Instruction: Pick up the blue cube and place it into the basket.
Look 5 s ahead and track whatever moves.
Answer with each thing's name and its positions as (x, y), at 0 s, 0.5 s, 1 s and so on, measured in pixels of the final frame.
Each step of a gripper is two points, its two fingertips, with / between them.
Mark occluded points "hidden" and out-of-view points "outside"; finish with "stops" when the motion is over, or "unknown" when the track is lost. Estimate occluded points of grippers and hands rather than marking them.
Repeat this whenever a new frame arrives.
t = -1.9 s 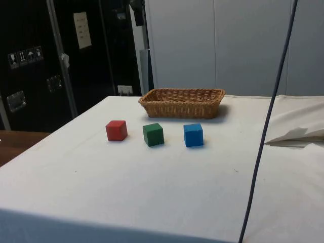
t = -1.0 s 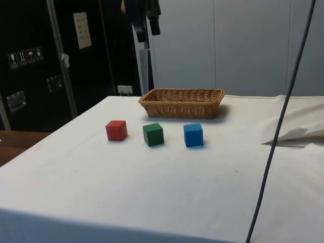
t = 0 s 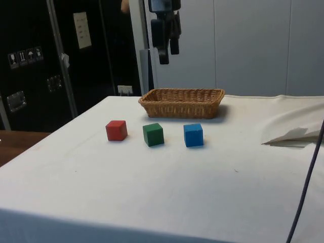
blue cube: (193, 135) (193, 135) (193, 135) (193, 135) (193, 135) (193, 135) (193, 135) (193, 136) (191, 135) (184, 124) (178, 112)
black two-finger gripper: (165, 63)/(175, 53) (172, 78)/(180, 67) (179, 94)/(185, 83) (185, 109)/(189, 97) (190, 120)/(191, 108) (193, 131)/(192, 119) (194, 139)/(192, 126) (193, 139)/(192, 128) (190, 138)/(190, 127) (183, 128)/(185, 117) (176, 115)/(179, 106)

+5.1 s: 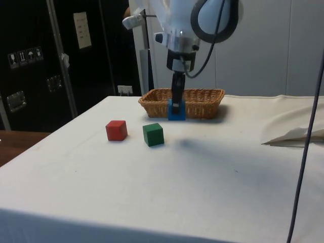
blue cube: (177, 109) (170, 97) (168, 87) (164, 75) (163, 69) (165, 68) (168, 68) (173, 73) (178, 82) (182, 91) (184, 97)
black two-finger gripper: (175, 113)/(178, 103) (169, 100)/(172, 92) (166, 89)/(169, 82) (161, 77)/(165, 70) (160, 71)/(165, 65) (162, 70)/(167, 63) (165, 69)/(170, 63) (170, 74)/(175, 68) (176, 84)/(179, 77) (179, 94)/(183, 87) (180, 99)/(184, 92)

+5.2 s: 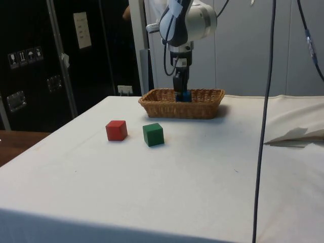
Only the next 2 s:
black two-finger gripper: (180, 100)/(184, 93) (179, 101)/(185, 92) (179, 101)/(185, 92) (177, 93)/(183, 84) (174, 83)/(181, 74)

